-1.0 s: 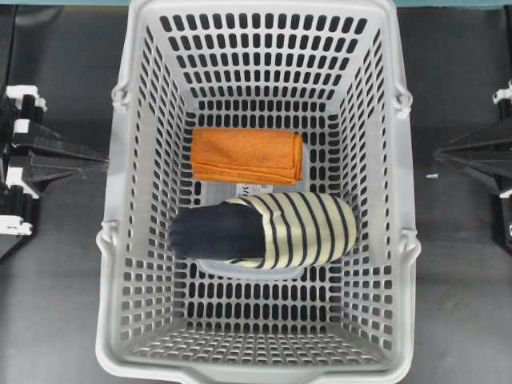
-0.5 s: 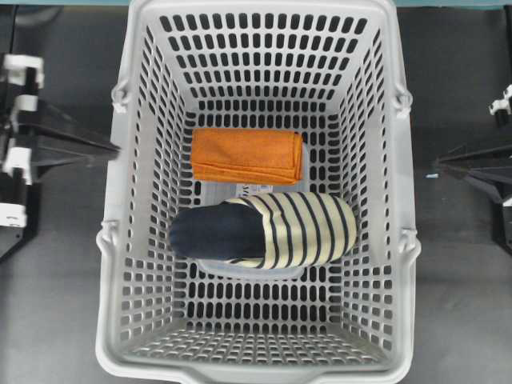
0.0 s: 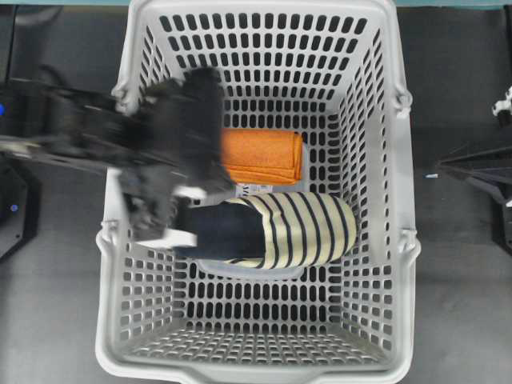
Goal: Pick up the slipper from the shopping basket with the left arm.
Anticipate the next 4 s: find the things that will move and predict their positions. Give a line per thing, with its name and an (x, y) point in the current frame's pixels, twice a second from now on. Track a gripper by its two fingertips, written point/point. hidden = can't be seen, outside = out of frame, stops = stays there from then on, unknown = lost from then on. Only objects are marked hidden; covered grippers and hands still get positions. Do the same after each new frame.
robot's left gripper: (238, 180)/(237, 187) (296, 213)/(295, 220) (302, 195)/(299, 258) (293, 206)/(292, 263) (294, 227)/(294, 235) (309, 213)/(308, 223) (304, 208)/(302, 219) stops
robot's right gripper: (458, 174)/(456, 162) (459, 175)/(457, 163) (457, 178)/(455, 166) (454, 182)/(452, 170) stops

